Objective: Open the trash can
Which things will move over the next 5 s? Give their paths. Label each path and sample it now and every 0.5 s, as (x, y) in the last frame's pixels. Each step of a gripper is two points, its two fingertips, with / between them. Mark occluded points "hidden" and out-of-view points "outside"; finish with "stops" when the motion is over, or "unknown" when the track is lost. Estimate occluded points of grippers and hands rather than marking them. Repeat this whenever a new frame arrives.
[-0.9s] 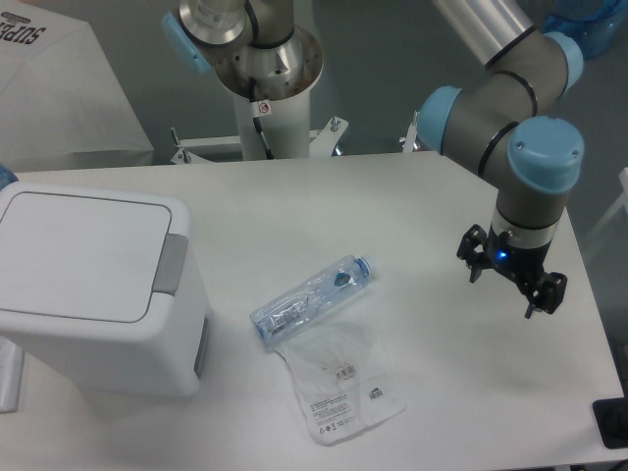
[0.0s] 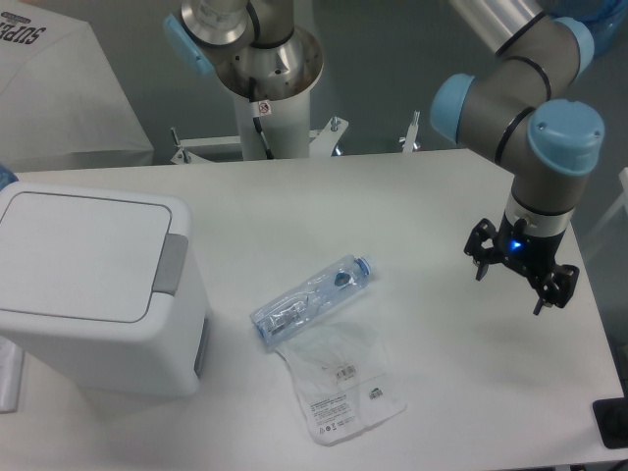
gripper: (538, 307)/(484, 276) (527, 311)/(472, 282) (511, 315)/(449, 294) (475, 320)/(413, 301) (399, 324)/(336, 302) (268, 295)/(196, 259) (244, 301)/(176, 264) (246, 303)/(180, 268) (244, 300)/(180, 267) (244, 301)/(180, 268) (249, 304)/(185, 272)

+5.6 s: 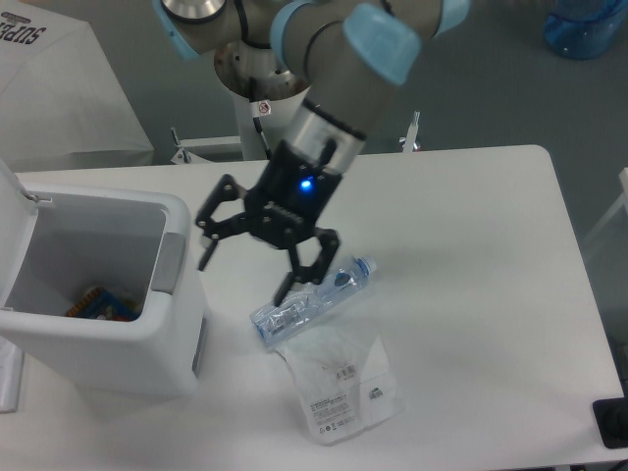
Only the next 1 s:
gripper: (269, 300)/(201, 267) (406, 334)/(333, 303) (520, 357)/(449, 335)

